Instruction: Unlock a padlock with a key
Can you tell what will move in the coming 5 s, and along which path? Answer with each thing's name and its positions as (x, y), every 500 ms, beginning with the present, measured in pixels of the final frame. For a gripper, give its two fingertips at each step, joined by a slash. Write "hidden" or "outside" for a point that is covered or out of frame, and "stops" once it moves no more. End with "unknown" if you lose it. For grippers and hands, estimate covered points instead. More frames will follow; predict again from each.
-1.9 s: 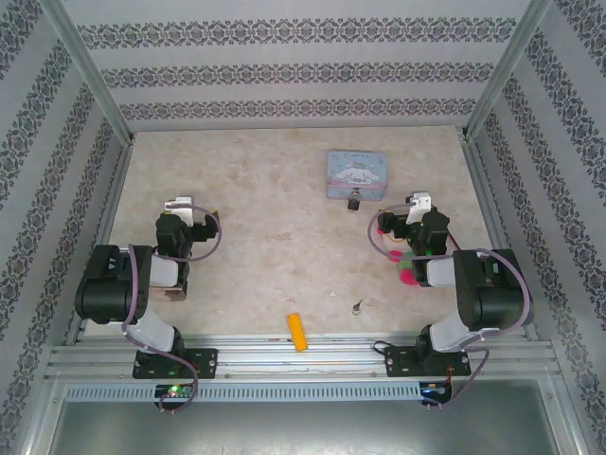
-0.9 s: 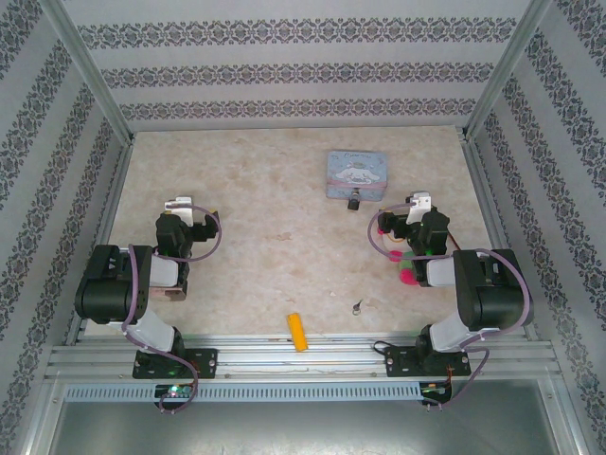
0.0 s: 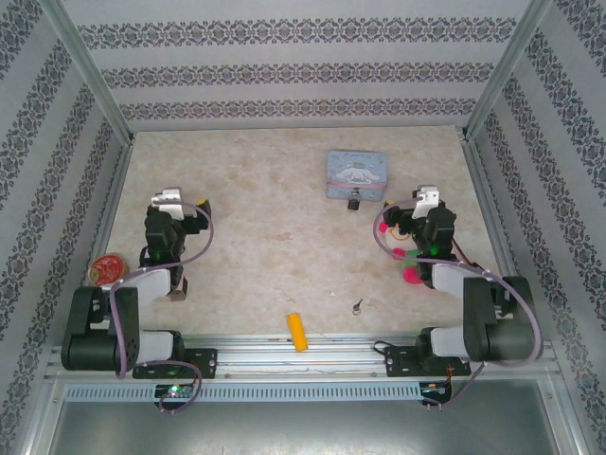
light blue tin box: (357, 174) (357, 174) (357, 174) (356, 174) (351, 174) (331, 182) (297, 204) (281, 216) (282, 209) stops
small black padlock: (354, 202) (354, 202) (354, 202) (354, 202) (352, 200) (336, 208) (306, 230) (291, 242) stops
robot's left gripper: (169, 198)/(203, 197) (191, 166)/(222, 159) (268, 154)/(296, 150) (308, 160)/(329, 158) (323, 166)/(336, 165) (308, 179)/(316, 178) (266, 209)/(276, 207) (253, 224)/(263, 221) (255, 217)/(267, 214) (240, 203)/(270, 196) (230, 197)/(263, 191)
robot's right gripper: (392, 199)/(425, 198) (399, 163)/(430, 172) (380, 161)/(401, 171) (377, 168)/(394, 176) (370, 167)/(384, 174) (347, 171)/(361, 175) (304, 193)/(318, 195) (291, 206)/(307, 208) (288, 195)/(308, 198) (308, 191)/(333, 192) (339, 267)/(361, 268)

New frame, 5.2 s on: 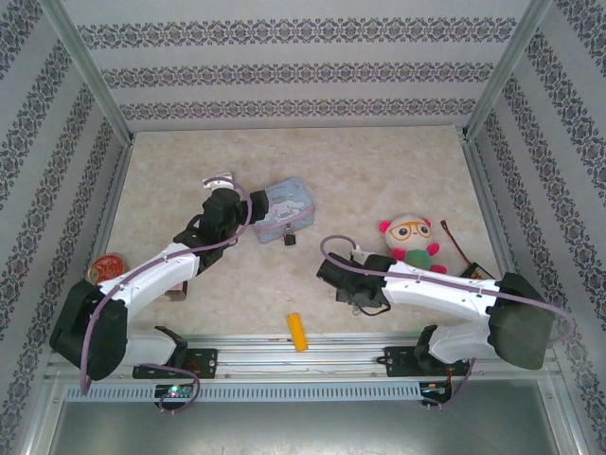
small metal key on a ring: (357, 307) hidden hidden hidden hidden (329, 247) (318, 240) (305, 232) (296, 227) (288, 221) (284, 217)
robot's left gripper: (230, 197)/(262, 192) (231, 199)/(263, 194) (232, 200)/(265, 196) (232, 200)/(265, 196) (232, 200)/(264, 195) (223, 192)/(254, 188) (233, 188)/(260, 186) (265, 193)/(279, 196) (280, 201)/(285, 203) (287, 206)/(289, 206) (291, 209)/(291, 209)
robot's right gripper: (346, 289)/(365, 292) (349, 304)/(364, 308) (353, 308)/(362, 311) (353, 308)/(358, 309) (349, 302)/(350, 302) (330, 266)/(331, 266) (318, 239)/(318, 239) (297, 233)/(297, 233) (286, 226)/(286, 225) stops

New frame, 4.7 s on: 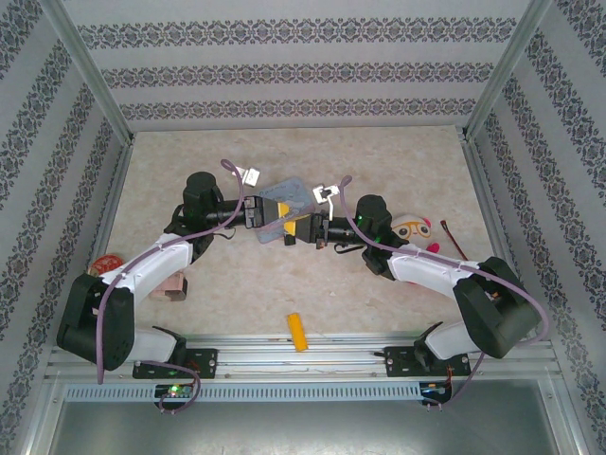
small metal key on a ring: (285, 219) (283, 215) (280, 211) (278, 204) (278, 201) (277, 200) (279, 201) (298, 211) (326, 228) (349, 241) (347, 239)
robot's left gripper: (289, 207)/(291, 208) (289, 207)/(289, 207) (280, 195)/(280, 195) (282, 191)/(282, 191) (282, 189)/(282, 189) (281, 188)/(281, 188) (280, 185)/(280, 185) (256, 184)/(274, 184) (266, 232)/(297, 233) (278, 242)/(305, 243) (278, 238)/(302, 238)
robot's right gripper: (284, 224)/(285, 224) (285, 222)/(287, 221) (287, 216)/(291, 214) (282, 206)/(284, 202) (278, 203)/(280, 201) (278, 202)/(279, 201) (279, 201)/(279, 201) (302, 216)/(303, 216) (336, 230)/(336, 230) (349, 244)/(350, 244) (349, 240)/(349, 240)

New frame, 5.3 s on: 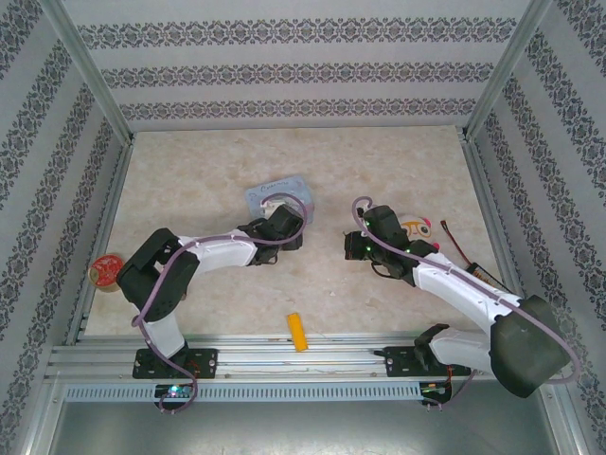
small metal key on a ring: (346, 237) (346, 237) (347, 236) (348, 235) (348, 235) (347, 235) (346, 236) (338, 245) (327, 251) (317, 257) (315, 258)
robot's left gripper: (275, 232)/(298, 231) (276, 230)/(298, 228) (273, 226)/(292, 222) (275, 224)/(292, 221) (277, 223)/(292, 221) (281, 223)/(292, 222) (281, 221)/(290, 220) (291, 224)/(299, 222) (299, 233)/(307, 229) stops
robot's right gripper: (347, 240)/(347, 240) (347, 239)/(348, 239) (349, 238)/(349, 238) (350, 238)/(350, 238) (350, 238)/(350, 238) (349, 238)/(349, 238) (347, 237)/(348, 237) (337, 250)/(338, 250) (326, 261)/(326, 261) (317, 261)/(317, 261) (315, 260)/(315, 260)

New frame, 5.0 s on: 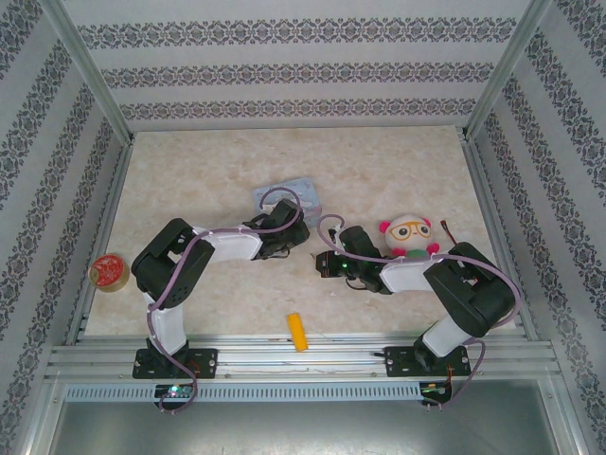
small metal key on a ring: (315, 258) (312, 255) (310, 251) (309, 249) (309, 248) (308, 247) (308, 246) (310, 248) stops
robot's right gripper: (315, 260)/(315, 260) (312, 258)/(313, 258) (311, 252)/(311, 252) (309, 251)/(310, 251) (309, 248)/(309, 249) (309, 248)/(309, 248) (308, 248)/(308, 248) (310, 250)/(311, 250) stops

